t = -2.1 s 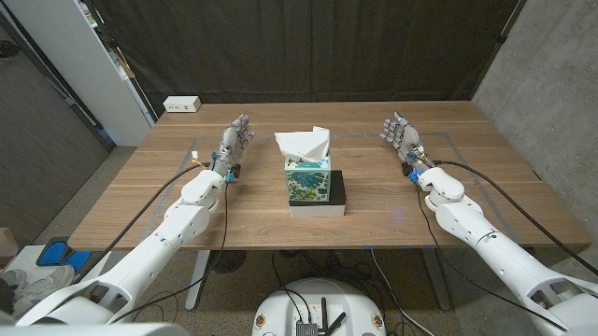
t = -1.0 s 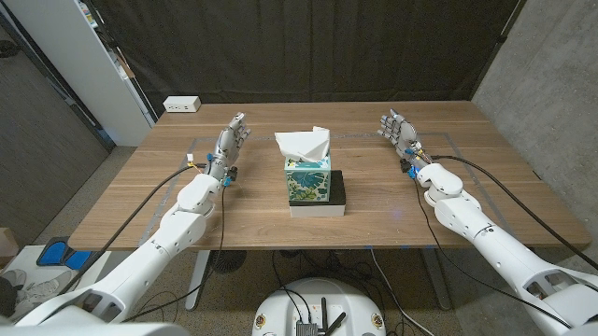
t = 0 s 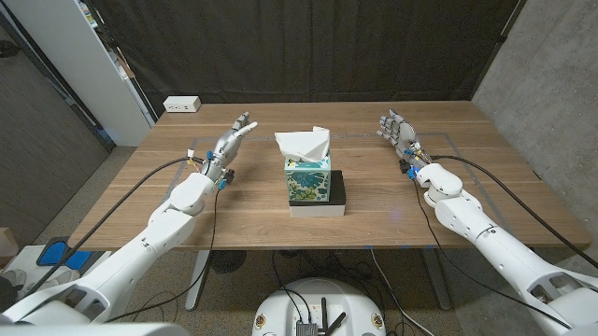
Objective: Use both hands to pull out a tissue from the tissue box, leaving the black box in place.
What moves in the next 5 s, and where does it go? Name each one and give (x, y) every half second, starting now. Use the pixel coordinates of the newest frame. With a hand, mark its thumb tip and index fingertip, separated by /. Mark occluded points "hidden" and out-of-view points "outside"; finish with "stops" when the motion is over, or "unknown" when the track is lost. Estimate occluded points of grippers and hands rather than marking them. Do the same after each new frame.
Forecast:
left hand: (257, 123)/(248, 113) (259, 129)/(249, 118) (260, 136)/(249, 123) (261, 143)/(249, 128) (262, 152)/(251, 134) (264, 161)/(252, 140) (266, 168)/(255, 145) (268, 176)/(257, 150) (271, 180)/(259, 153) (281, 187)/(272, 155) (286, 189)/(280, 155)

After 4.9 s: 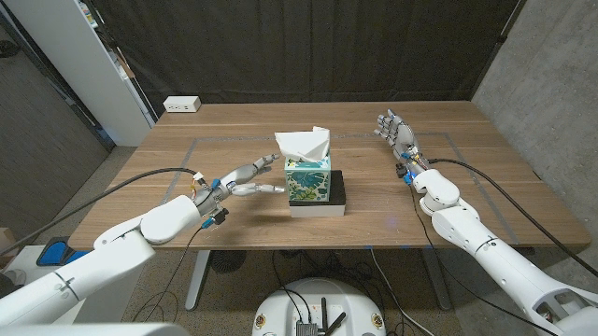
green floral tissue box: (307, 175) (307, 175) (312, 172) (321, 176) (322, 177) (321, 174) (320, 170) (316, 163) (313, 157) stops
white tissue: (305, 145) (305, 145) (309, 142) (319, 147) (321, 147) (319, 144) (316, 140) (311, 132) (308, 123) stops
left hand: (285, 189)/(279, 155) (289, 189)/(284, 155) (294, 186)/(291, 152) (301, 187)/(301, 154) (303, 187)/(303, 154) (303, 184)/(301, 152) (303, 181)/(299, 150) (301, 174)/(295, 145) (297, 166)/(291, 139) stops
right hand: (389, 110)/(379, 117) (392, 110)/(382, 116) (396, 110)/(387, 116) (403, 112)/(393, 117) (403, 111)/(393, 117) (401, 111)/(391, 117) (399, 111)/(389, 117) (396, 111)/(387, 117) (394, 112)/(385, 118) (394, 111)/(386, 116) (395, 114)/(391, 117)

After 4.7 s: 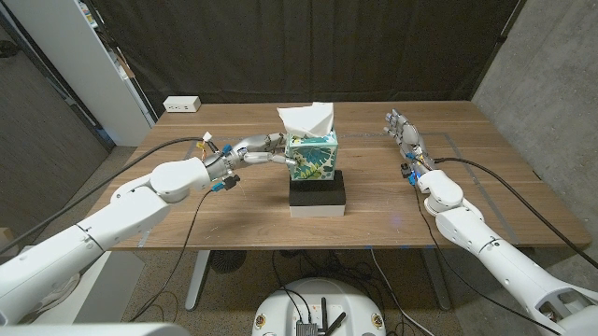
green floral tissue box: (311, 154) (313, 154) (314, 154) (316, 154) (316, 154) (317, 154) (317, 154) (318, 155) (320, 156) stops
white tissue: (307, 120) (309, 120) (311, 120) (312, 120) (313, 120) (313, 120) (314, 121) (317, 123) (320, 125) (322, 126) (325, 127)
left hand: (297, 162)/(290, 136) (298, 162)/(292, 136) (300, 162)/(294, 136) (301, 161)/(295, 135) (301, 161)/(296, 135) (302, 161)/(296, 135) (302, 161)/(296, 136) (303, 162)/(298, 137) (304, 163)/(299, 138) stops
right hand: (393, 110)/(387, 115) (397, 117)/(393, 119) (400, 123)/(400, 123) (404, 130)/(406, 127) (409, 136)/(411, 132) (414, 141)/(416, 137) (418, 145)/(420, 140) (421, 139)/(424, 134) (424, 134)/(427, 128) (427, 127)/(430, 121) (429, 119)/(433, 112)

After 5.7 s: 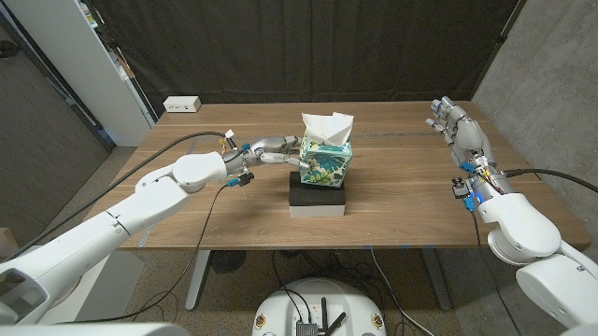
right hand: (433, 106)/(436, 100) (425, 107)/(432, 98) (418, 109)/(428, 96) (412, 109)/(425, 93) (408, 109)/(426, 88) (399, 110)/(417, 86) (386, 111)/(403, 87) (374, 111)/(389, 86) (362, 111)/(377, 85) (357, 113)/(365, 88) (353, 118)/(352, 95)

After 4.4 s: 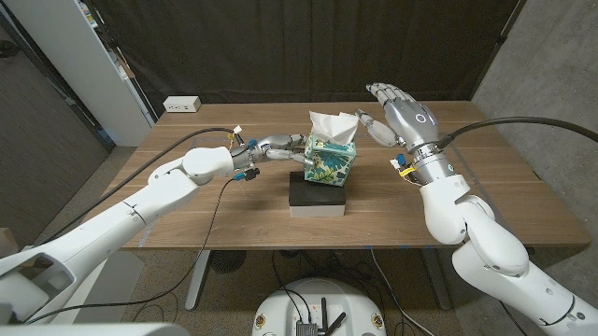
right hand: (358, 112)/(367, 87) (354, 117)/(355, 94) (352, 122)/(347, 100) (349, 128)/(340, 107) (348, 131)/(340, 112) (348, 133)/(343, 117) (347, 132)/(345, 119) (345, 129)/(345, 117) (345, 120)/(347, 110) (349, 121)/(346, 104) (349, 131)/(342, 105)

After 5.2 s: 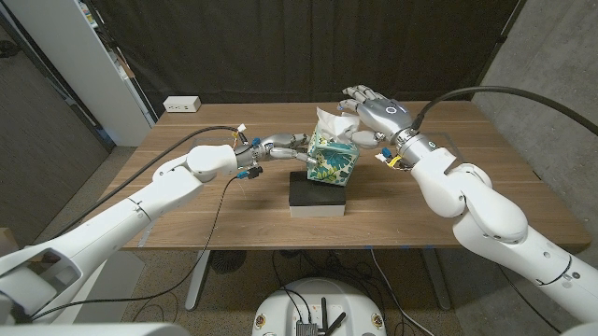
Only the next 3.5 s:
right hand: (348, 135)/(339, 106) (344, 140)/(338, 117) (344, 140)/(342, 124) (346, 134)/(346, 122) (348, 128)/(349, 118) (348, 121)/(351, 112) (348, 112)/(353, 105) (349, 107)/(354, 101)

